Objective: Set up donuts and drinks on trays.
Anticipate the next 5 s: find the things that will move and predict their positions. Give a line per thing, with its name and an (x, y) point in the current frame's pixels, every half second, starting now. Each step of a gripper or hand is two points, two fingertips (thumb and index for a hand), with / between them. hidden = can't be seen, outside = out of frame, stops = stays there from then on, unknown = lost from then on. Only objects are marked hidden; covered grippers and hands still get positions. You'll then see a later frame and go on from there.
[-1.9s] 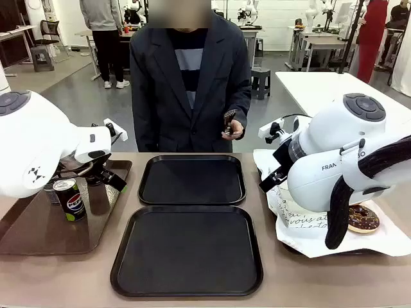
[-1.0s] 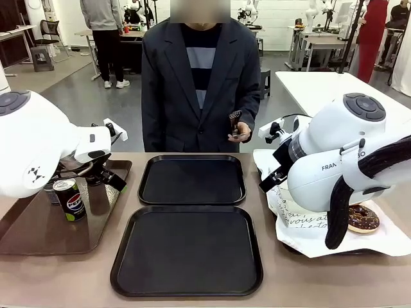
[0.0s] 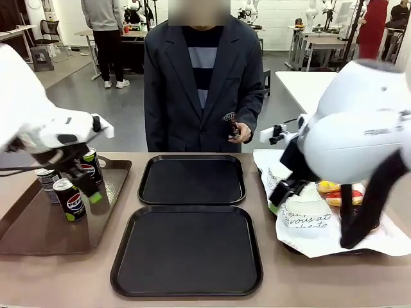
chocolate donut with pink sprinkles: hidden (324, 175) (324, 175) (324, 175) (324, 175) (324, 175) (324, 175) (324, 175) (324, 161) (321, 135) (308, 125)
metal tongs: (232, 126) (231, 128) (232, 132) (235, 132) (237, 131) (269, 128) (329, 142) (335, 154) (331, 144) (316, 132) (299, 122)
hand on the left: outside outside outside outside outside outside outside outside (191, 130)/(188, 136) (232, 143)/(236, 149) (270, 162)/(268, 169)
hand on the right: (236, 124)/(229, 139) (235, 125)/(229, 139) (235, 126)/(236, 145) (237, 126)/(241, 144) (239, 125)/(243, 142) (267, 123)/(277, 139) (323, 137)/(338, 141) (330, 146)/(345, 150) (327, 139)/(340, 143) (309, 127)/(322, 129) (294, 121)/(306, 126)
robot's left gripper: (96, 200)/(78, 182) (68, 195)/(50, 174) (37, 160)/(25, 166) outside outside outside outside outside outside outside outside
robot's right gripper: (296, 195)/(273, 210) (334, 203)/(309, 220) (385, 168)/(365, 159) outside outside outside stops

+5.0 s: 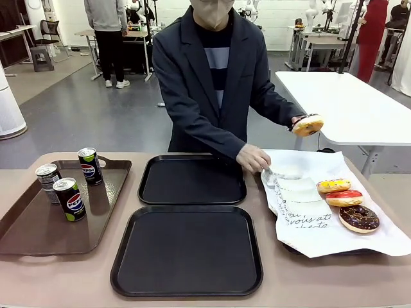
chocolate donut with pink sprinkles: (308, 125) (263, 121) (208, 133) (197, 147) (202, 173) (223, 245) (227, 259) stops
white paper box with lettering: (284, 176) (217, 156) (201, 150) (199, 158) (204, 186) (225, 251) (229, 264) stops
metal tongs: (299, 122) (276, 124) (236, 130) (236, 124) (242, 119) (244, 118) (240, 120) (230, 125) (231, 130) (233, 129) (256, 126)
hand on the left: (270, 162)/(268, 169) (208, 143)/(209, 155) (187, 137)/(188, 148) (183, 145)/(185, 156) (185, 169)/(189, 181) (205, 236)/(205, 256) (181, 175)/(183, 185) outside outside outside outside
hand on the right: (294, 121)/(306, 126) (277, 119)/(275, 131) (245, 123)/(244, 133) (241, 122)/(236, 133) (243, 121)/(232, 132) (242, 116)/(234, 130) (240, 120)/(229, 132) (230, 126)/(218, 135) (226, 122)/(217, 133) (228, 121)/(218, 133) (251, 121)/(248, 136)
robot's left gripper: outside outside (60, 121)/(19, 126) (93, 165)/(56, 169) (92, 172)/(57, 174) (87, 170)/(52, 174) (90, 178)/(57, 182) (89, 177)/(55, 179) (87, 180)/(53, 181) (86, 192)/(52, 193) (82, 197)/(56, 198)

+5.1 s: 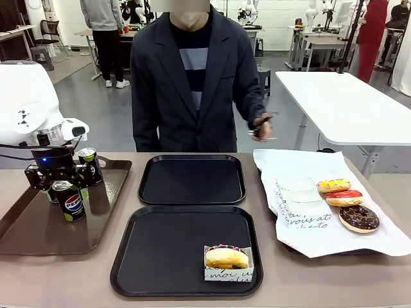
yellow frosted donut: (333, 186) (333, 186) (331, 185) (336, 169) (320, 131) (310, 120) (302, 116) (270, 120) (232, 127) (202, 133) (203, 138)
white paper box with lettering: (295, 189) (295, 189) (295, 189) (295, 189) (295, 189) (285, 177) (273, 161) (249, 154) (222, 149) (201, 145) (202, 146)
black Pepsi can: (69, 200) (70, 199) (66, 194) (55, 180) (109, 171) (135, 169) (154, 169) (160, 186) (163, 207) (166, 224) (165, 224)
metal tongs: (261, 126) (340, 152) (337, 162) (337, 153) (310, 132) (300, 126) (293, 124) (274, 125) (251, 127) (234, 127) (245, 115)
hand on the left: outside outside outside (168, 151)/(162, 154) (230, 147)/(229, 153) (247, 147)/(246, 153) (253, 148)/(250, 154) (233, 144)/(232, 151) (208, 138)/(208, 146) (187, 133)/(189, 142) outside
hand on the right: (256, 121)/(256, 137) (326, 140)/(340, 147) (328, 155)/(344, 159) (330, 148)/(344, 153) (303, 126)/(311, 137) (294, 121)/(299, 133) (289, 121)/(292, 131) (273, 122)/(275, 131) (254, 123)/(254, 132) (241, 124)/(239, 133) (252, 123)/(245, 133)
robot's left gripper: (81, 199)/(58, 200) (73, 201)/(64, 201) (76, 195)/(56, 196) (66, 181)/(42, 181) (108, 174)/(85, 172) (166, 173)/(145, 170) (168, 172)/(147, 170) (172, 201)/(152, 197) (175, 223)/(156, 218) (180, 227)/(151, 219) (181, 221)/(150, 212)

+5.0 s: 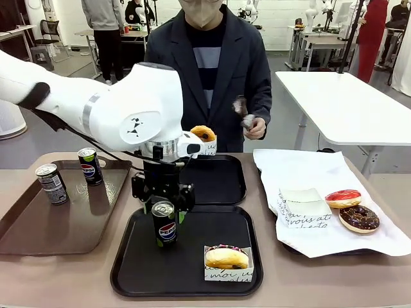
yellow frosted donut: (203, 138) (223, 169) (224, 183) stops
red frosted donut: (343, 199) (343, 199) (343, 199) (343, 199) (343, 199) (343, 199) (343, 199) (343, 199) (343, 199) (341, 198) (330, 188)
white paper box with lettering: (202, 146) (221, 177) (224, 188) stops
metal tongs: (245, 115) (252, 119) (254, 118) (245, 126) (234, 126) (232, 126) (263, 135) (303, 147) (336, 164) (347, 173) (334, 165)
hand on the left: outside (209, 171)/(211, 182) (204, 176)/(201, 188) (174, 147)/(171, 151) outside outside outside outside outside outside outside
hand on the right: (252, 123)/(245, 133) (251, 121)/(243, 133) (249, 117)/(238, 132) (238, 121)/(229, 132) (227, 123)/(218, 132) (226, 122)/(216, 133) (254, 128)/(252, 138) (290, 136)/(298, 143) (323, 151)/(340, 157) (340, 163)/(357, 167) (328, 157)/(343, 160)
robot's left gripper: (181, 221)/(150, 212) (155, 196)/(118, 185) (135, 194)/(97, 186) (138, 195)/(100, 187) (107, 173)/(72, 170) (60, 167)/(28, 168) (61, 165)/(29, 166) (61, 162)/(29, 165) (66, 157)/(36, 160) (71, 170)/(41, 171) (70, 175)/(40, 176)

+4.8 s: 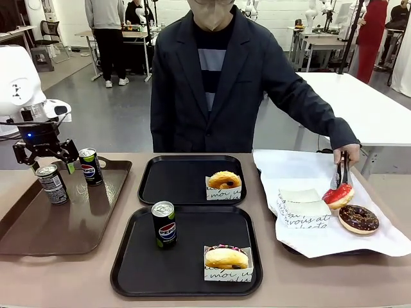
red frosted donut: (338, 196) (318, 174) (299, 153) (292, 140) (281, 129) (255, 122) (205, 123) (187, 129) (198, 140) (210, 152) (216, 159)
white paper box with lettering: (300, 201) (300, 201) (300, 201) (288, 189) (259, 160) (228, 142) (196, 142) (187, 142) (198, 150) (210, 160) (217, 166)
black Pepsi can: (53, 184) (53, 184) (53, 184) (45, 182) (26, 176) (17, 167) (23, 154) (74, 128) (65, 155) (34, 199) (16, 225)
metal tongs: (342, 171) (321, 156) (300, 142) (294, 134) (286, 128) (268, 125) (235, 126) (224, 128) (237, 123) (253, 117) (260, 113)
hand on the left: outside outside (245, 141)/(243, 151) (268, 152)/(269, 164) (246, 139)/(245, 152) (219, 131)/(217, 143) (186, 130)/(185, 140) (174, 130)/(175, 139) (184, 139)/(187, 148) (196, 150)/(199, 159) (199, 155)/(200, 163)
hand on the right: (336, 162)/(351, 164) (315, 150)/(329, 153) (293, 138)/(307, 141) (288, 130)/(299, 135) (285, 123)/(288, 132) (271, 119)/(270, 130) (241, 121)/(239, 130) (231, 122)/(229, 132) (241, 120)/(236, 130) (252, 118)/(245, 128) (257, 117)/(248, 127)
robot's left gripper: (70, 172)/(40, 173) (70, 178)/(39, 179) (64, 182)/(39, 183) (62, 183)/(43, 184) (57, 179)/(38, 180) (10, 169)/outside (14, 168)/outside (88, 123)/(69, 119) (139, 132)/(123, 128) (85, 186)/(72, 181) (22, 224)/(10, 216)

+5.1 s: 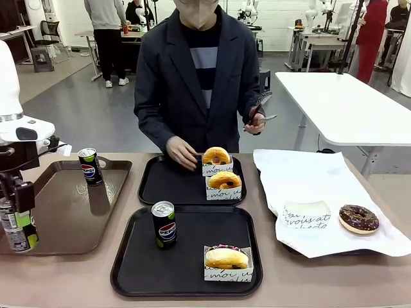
white paper box with lettering: (307, 214) (307, 214) (307, 214) (307, 214) (307, 214) (307, 214) (292, 185) (261, 156) (182, 135) (178, 130) (182, 124)
black Pepsi can: (17, 226) (17, 227) (50, 185) (109, 151) (116, 150) (98, 165) (80, 186) (67, 202) (72, 197) (83, 181) (101, 160)
metal tongs: (258, 114) (245, 114) (238, 114) (238, 114) (252, 114) (272, 116) (287, 125) (306, 140) (336, 173) (346, 185) (347, 191)
hand on the left: (196, 153)/(197, 162) outside outside outside (170, 130)/(170, 138) (247, 143)/(250, 153) (258, 152)/(259, 163) (246, 152)/(248, 164) (168, 125)/(172, 137) (165, 120)/(168, 132) (168, 116)/(173, 128)
hand on the right: (256, 117)/(247, 128) (243, 119)/(233, 131) (235, 116)/(227, 129) (236, 118)/(227, 130) (249, 121)/(240, 132) (266, 119)/(258, 131) (279, 121)/(280, 135) (295, 129)/(304, 142) (319, 154)/(332, 160) (328, 168)/(341, 176) (331, 170)/(343, 180)
robot's left gripper: (22, 225)/(10, 216) (23, 226)/(11, 218) (51, 191)/(39, 183) (112, 154)/(100, 148) (122, 151)/(109, 146) (102, 169)/(91, 162) (65, 208)/(55, 199) (71, 204)/(61, 196) (75, 200)/(64, 193) (89, 183)/(77, 175) (114, 157)/(101, 151)

